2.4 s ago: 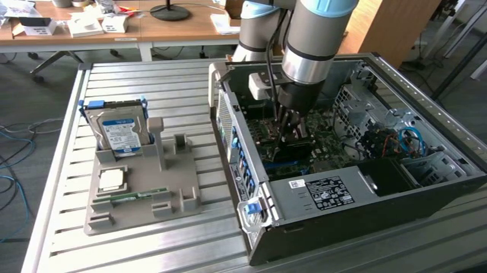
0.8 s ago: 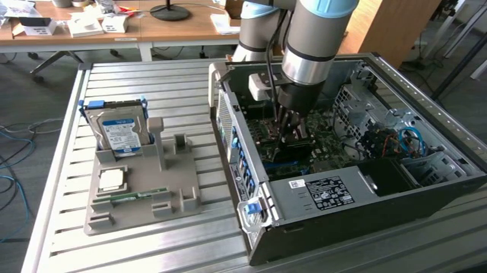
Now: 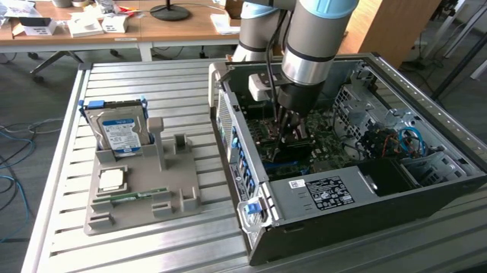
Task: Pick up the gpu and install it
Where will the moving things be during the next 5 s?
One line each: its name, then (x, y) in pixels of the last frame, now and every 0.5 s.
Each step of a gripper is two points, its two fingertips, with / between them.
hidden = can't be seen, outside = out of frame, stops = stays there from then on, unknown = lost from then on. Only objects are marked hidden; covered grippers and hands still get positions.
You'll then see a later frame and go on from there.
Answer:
gripper: (281, 145)/(281, 145) (281, 145)/(281, 145) (280, 146)/(281, 146) (280, 145)/(281, 146) (281, 143)/(281, 143) (282, 140)/(282, 140) (283, 136)/(283, 137) (284, 133)/(285, 133) (285, 129)/(286, 130) (287, 126)/(287, 126) (288, 121)/(288, 121)

